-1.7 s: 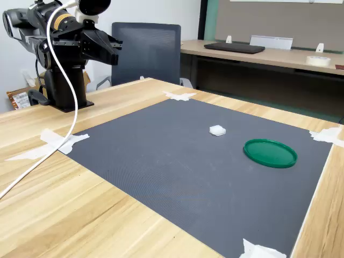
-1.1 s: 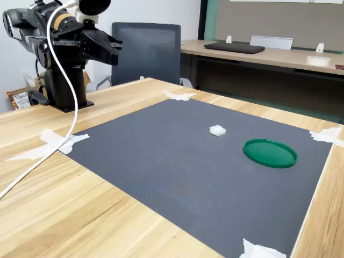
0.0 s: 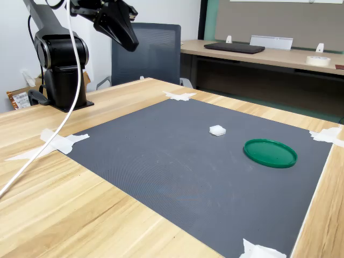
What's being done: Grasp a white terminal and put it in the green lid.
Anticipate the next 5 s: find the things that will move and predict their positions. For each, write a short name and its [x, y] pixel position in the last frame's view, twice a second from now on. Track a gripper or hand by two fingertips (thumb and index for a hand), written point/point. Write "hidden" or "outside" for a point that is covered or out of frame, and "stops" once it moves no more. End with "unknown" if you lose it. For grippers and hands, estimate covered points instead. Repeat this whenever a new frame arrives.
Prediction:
black robot gripper: [132, 48]/[135, 47] [153, 64]/[154, 62] [175, 80]/[173, 78] [196, 96]/[192, 94] [202, 110]/[195, 105] [208, 123]/[197, 116] [212, 134]/[199, 125] [213, 136]/[204, 129] [215, 132]/[211, 129] [217, 125]/[214, 123] [222, 123]/[214, 119]

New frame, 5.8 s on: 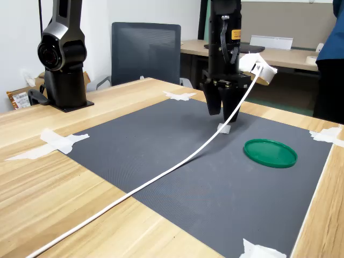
white terminal: [224, 129] [223, 129] [222, 128] [219, 118] [214, 110] [221, 109] [243, 107] [263, 128] [267, 139] [267, 145] [267, 147]
light grey office chair: hidden hidden hidden hidden hidden hidden [338, 103] [320, 100] [295, 92] [289, 88] [288, 88]
black backpack: hidden hidden hidden hidden hidden hidden hidden [325, 60] [294, 54] [282, 51] [282, 51]
black robot gripper: [230, 121]/[214, 114] [227, 126]/[214, 119] [225, 130]/[214, 124] [220, 122]/[212, 117] [213, 115]/[208, 110] [217, 115]/[214, 110] [240, 113]/[236, 108] [263, 134]/[256, 127] [269, 144]/[259, 136] [273, 138]/[263, 128] outside
human hand: outside outside outside outside outside outside [334, 91]/[325, 94] outside [243, 67]/[241, 74] [245, 54]/[240, 55] outside

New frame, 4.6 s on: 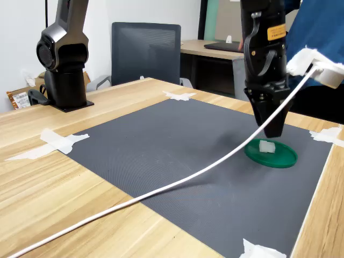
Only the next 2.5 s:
black robot gripper: [274, 137]/[264, 126] outside outside outside [89, 23]/[103, 19] [88, 39]/[102, 35]

